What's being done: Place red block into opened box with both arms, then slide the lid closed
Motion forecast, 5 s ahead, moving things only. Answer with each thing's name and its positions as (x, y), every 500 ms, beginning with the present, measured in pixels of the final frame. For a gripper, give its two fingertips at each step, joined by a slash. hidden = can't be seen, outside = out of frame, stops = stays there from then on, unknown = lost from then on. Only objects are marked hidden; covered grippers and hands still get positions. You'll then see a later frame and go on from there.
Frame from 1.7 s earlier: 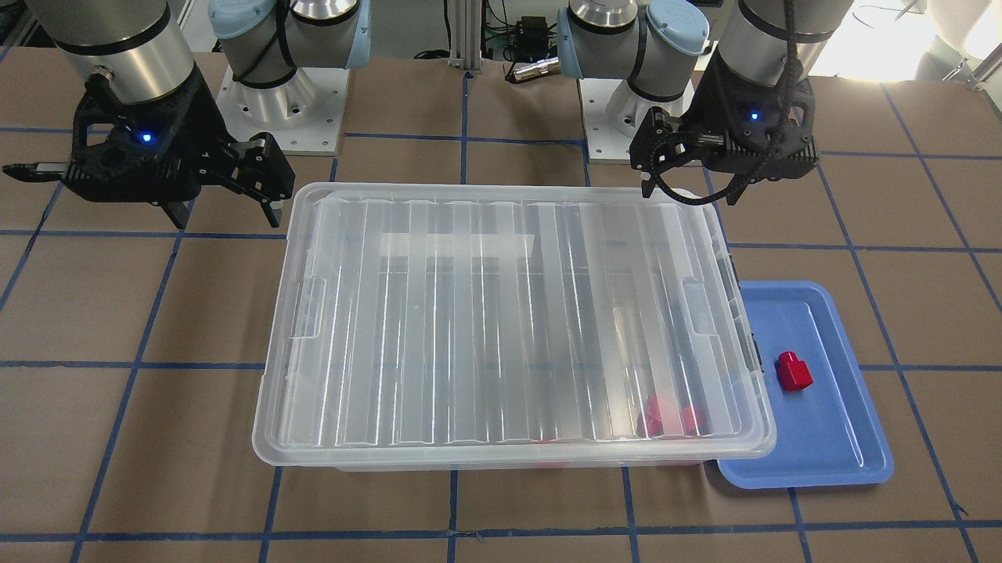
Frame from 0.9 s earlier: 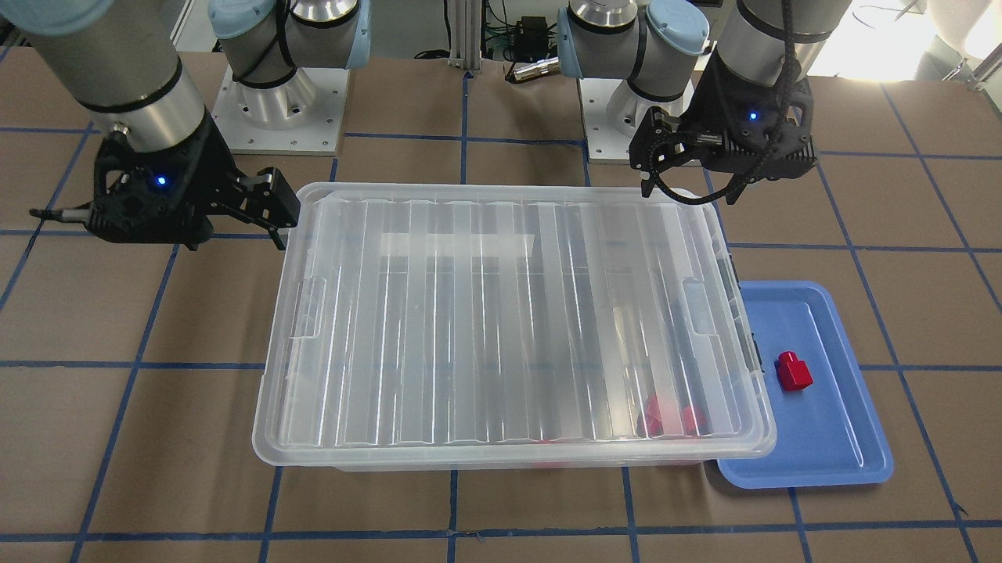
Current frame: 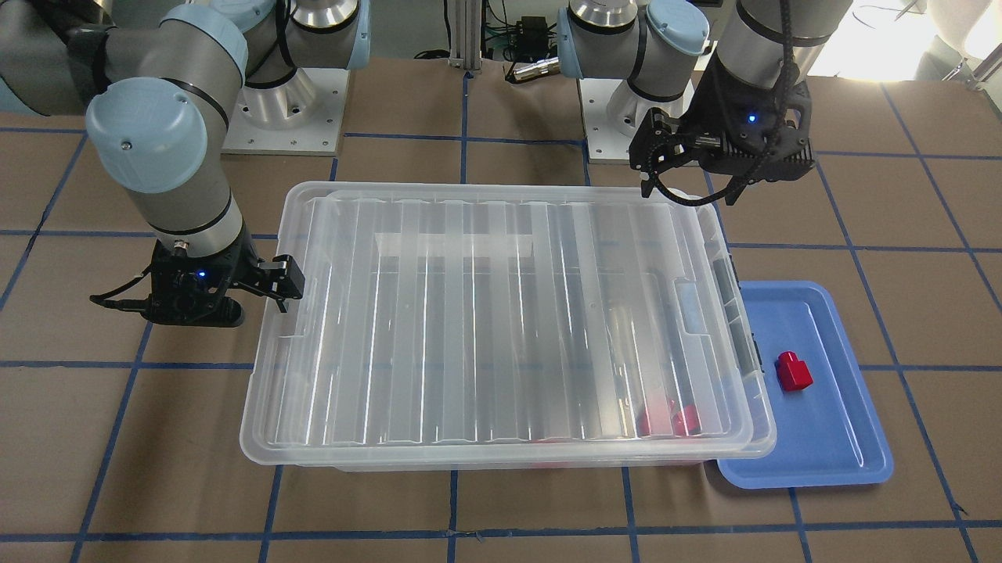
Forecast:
clear plastic lid: (493, 317) (437, 317) (382, 317) (351, 317) stops
red block: (794, 371) (794, 371) (794, 371) (794, 371) (794, 371) (794, 371) (803, 374) (822, 368) (810, 346) (741, 321) (693, 317)
robot's left gripper: (722, 201)/(646, 193) (794, 224)/(720, 214) (883, 275)/(821, 276) (874, 323)/(824, 327) (834, 348)/(786, 350) (818, 367)/(772, 369) (808, 375)/(777, 377) (820, 377)/(802, 378) (845, 341)/(823, 340) (752, 313)/(728, 313) (684, 322)/(662, 322)
robot's right gripper: (281, 305)/(209, 302) (234, 307)/(160, 300) (172, 306)/(96, 297) (134, 304)/(57, 296) (129, 304)/(51, 295) (149, 277)/(64, 274) (249, 229)/(163, 224) (270, 226)/(185, 220) (272, 225)/(188, 220) (272, 226)/(187, 221) (260, 229)/(174, 224)

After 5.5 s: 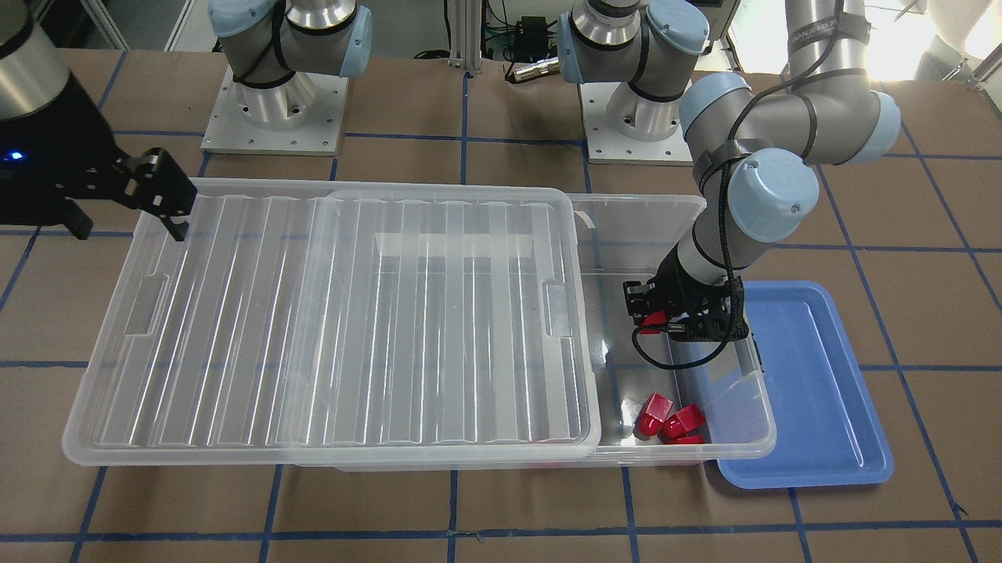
clear plastic lid: (346, 317) (347, 317) (353, 317) (359, 317) (379, 317) (444, 317) (499, 317) stops
red block: (653, 321) (644, 322) (640, 320) (635, 319) stops
robot's left gripper: (657, 320)/(636, 320) (651, 324)/(630, 324) (643, 322)/(623, 323) (673, 321)/(620, 322) (712, 266)/(645, 266) (725, 216)/(653, 216) (721, 202)/(648, 201) (730, 200)/(655, 200) stops
robot's right gripper: (182, 233)/(93, 231) (52, 234)/outside (37, 251)/outside (83, 269)/(16, 268) (149, 282)/(83, 281) (218, 287)/(154, 286) (272, 292)/(206, 291) (252, 269)/(176, 267) (277, 192)/(192, 188) (289, 189)/(203, 185) (289, 189)/(204, 185)

